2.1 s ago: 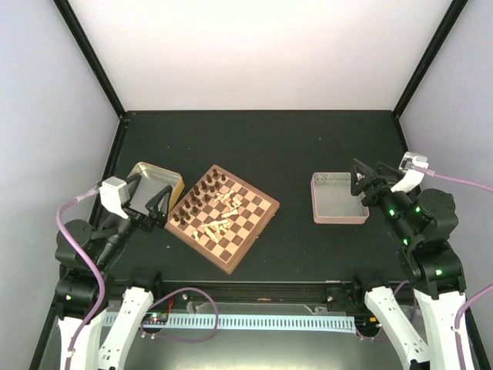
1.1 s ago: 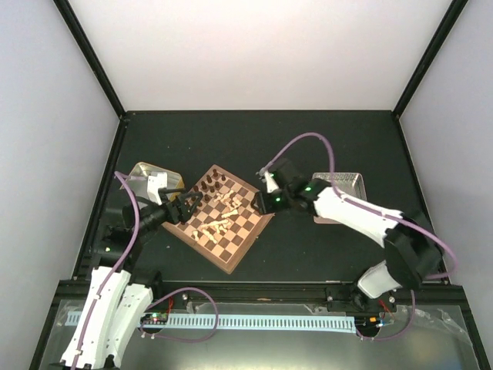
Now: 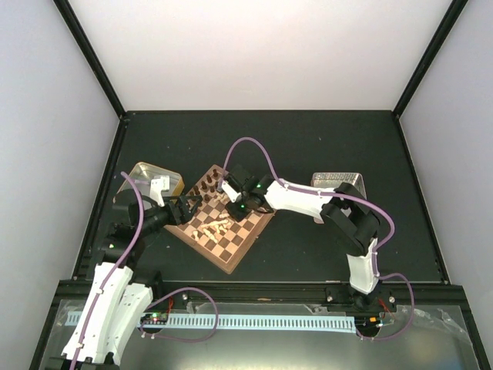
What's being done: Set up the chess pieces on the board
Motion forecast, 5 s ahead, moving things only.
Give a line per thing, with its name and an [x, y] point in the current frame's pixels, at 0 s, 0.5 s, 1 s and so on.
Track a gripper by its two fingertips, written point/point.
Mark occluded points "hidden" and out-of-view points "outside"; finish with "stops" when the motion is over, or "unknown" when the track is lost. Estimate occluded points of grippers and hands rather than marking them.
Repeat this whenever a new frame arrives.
small white chess piece: hidden hidden [229, 204] hidden hidden hidden [222, 197] [220, 194] [220, 198] hidden hidden
robot's left gripper: [185, 198]/[201, 197] [186, 199]/[202, 198] [187, 200]/[202, 199] [187, 201]/[202, 199] [187, 202]/[202, 200] [187, 203]/[203, 201] [190, 204]/[204, 201] [201, 203]/[210, 195] [215, 198]/[220, 194] [219, 200]/[223, 198] [224, 201]/[226, 200]
robot's right gripper: [230, 213]/[234, 210] [232, 218]/[236, 213] [233, 219]/[239, 214] [228, 204]/[233, 201] [231, 209]/[234, 207] [230, 210]/[233, 208] [225, 202]/[228, 200] [222, 197]/[224, 195] [218, 202]/[220, 200] [221, 204]/[223, 201] [223, 206]/[229, 199]

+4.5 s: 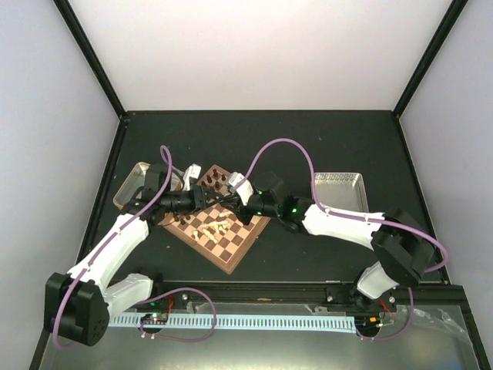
small white chess piece: hidden hidden [247, 207] hidden hidden hidden [257, 198] hidden hidden hidden hidden
robot's left gripper: [219, 200]/[223, 198] [224, 201]/[226, 200] [245, 200]/[248, 201] [258, 203]/[261, 204] [256, 196]/[260, 197] [253, 194]/[262, 198] [232, 168]/[248, 171] [198, 183]/[213, 182] stops
robot's right gripper: [221, 203]/[223, 201] [224, 206]/[230, 198] [273, 195]/[287, 194] [297, 198]/[311, 201] [295, 199]/[309, 202] [294, 199]/[308, 202] [277, 194]/[291, 194] [252, 193]/[265, 191] [253, 197]/[259, 196] [254, 209]/[257, 208] [252, 216]/[254, 215]

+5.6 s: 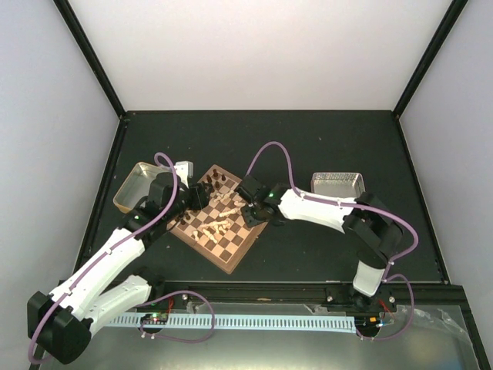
white chess piece: [240, 204] hidden hidden hidden [236, 199] hidden hidden [224, 200] hidden hidden hidden
robot's left gripper: [195, 186]/[211, 185] [189, 186]/[205, 185] [191, 192]/[205, 191] [193, 193]/[207, 191] [197, 193]/[211, 190] [215, 181]/[226, 181] [225, 187]/[228, 188] [224, 190]/[226, 190] [228, 218]/[230, 218] [229, 240]/[231, 242] [234, 236]/[236, 237]
robot's right gripper: [247, 218]/[257, 214] [235, 195]/[245, 191] [239, 205]/[243, 202] [240, 207]/[245, 203] [243, 199]/[245, 197] [227, 189]/[229, 186] [224, 195]/[225, 192] [224, 200]/[230, 188] [254, 197]/[267, 192] [261, 199]/[276, 198] [261, 200]/[276, 199]

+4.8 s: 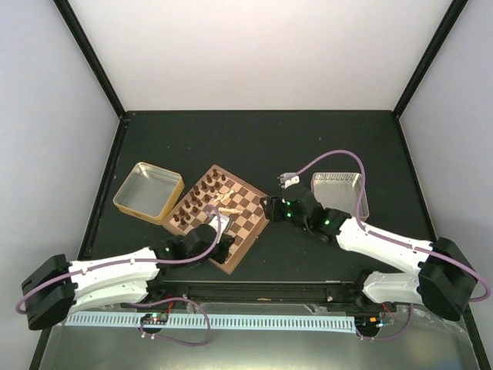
tall white chess piece: [230, 210] [230, 210] [230, 210] [230, 210] hidden hidden [230, 210] [230, 210] [227, 210] [224, 207] [222, 201]
robot's left gripper: [231, 238]/[233, 239] [230, 233]/[239, 238] [213, 208]/[228, 212] [181, 199]/[196, 198] [182, 204]/[196, 202] [182, 204]/[196, 202] [182, 205]/[196, 203] [184, 207]/[198, 205] [185, 208]/[200, 205] [191, 211]/[205, 207] [203, 203]/[216, 198]
robot's right gripper: [261, 200]/[276, 199] [261, 200]/[276, 199] [242, 219]/[258, 214] [225, 246]/[241, 237] [232, 244]/[242, 238] [231, 240]/[241, 234] [237, 206]/[249, 201] [232, 210]/[238, 204] [231, 214]/[236, 209] [233, 215]/[235, 212] [227, 206]/[228, 203]

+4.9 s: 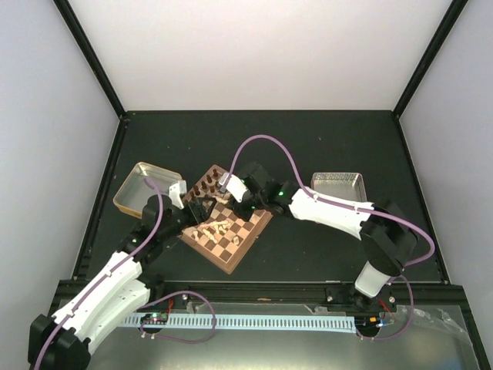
tall white chess piece: [222, 201] [221, 202] [222, 200] [223, 188] [223, 184] [222, 180] [223, 181] [206, 191] [196, 194] [199, 196] [203, 197]
robot's left gripper: [202, 205]/[215, 200] [212, 201]/[219, 198] [216, 199]/[218, 198] [215, 184]/[216, 183] [214, 178]/[215, 177] [214, 176]/[215, 174] [215, 177]/[215, 176] [200, 188]/[202, 187] [189, 191]/[192, 190] [194, 192]/[197, 192] [195, 193]/[198, 193]
robot's right gripper: [227, 206]/[229, 202] [223, 207]/[224, 203] [222, 207]/[231, 196] [231, 179]/[239, 184] [231, 176]/[233, 183] [229, 182]/[230, 186] [230, 183]/[230, 184] [245, 188]/[247, 188] [256, 199]/[258, 198] [257, 202]/[259, 201] [254, 202]/[262, 198]

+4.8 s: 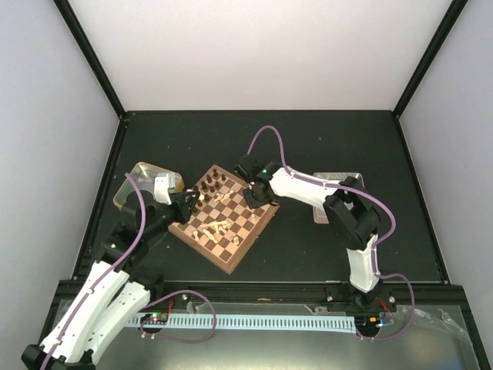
tall white chess piece: [200, 197] [207, 197] [227, 190] [236, 188] [237, 188] [237, 189] [237, 191] [235, 193] [233, 194] hidden hidden
robot's left gripper: [194, 193]/[198, 193] [202, 192]/[205, 192] [224, 182]/[226, 182] [234, 182]/[235, 182] [233, 183]/[234, 184] [231, 185]/[235, 187] [231, 189]/[235, 189] [234, 191]/[235, 191] [231, 193]/[234, 194] [247, 215]/[251, 217] [249, 219]/[252, 221]
robot's right gripper: [256, 201]/[261, 199] [251, 193]/[264, 188] [239, 203]/[251, 189] [235, 196]/[244, 184] [231, 200]/[237, 189] [232, 193]/[234, 190] [234, 196]/[235, 192] [234, 200]/[236, 195] [255, 205]/[271, 194] [293, 199]/[313, 203] [297, 200]/[316, 204]

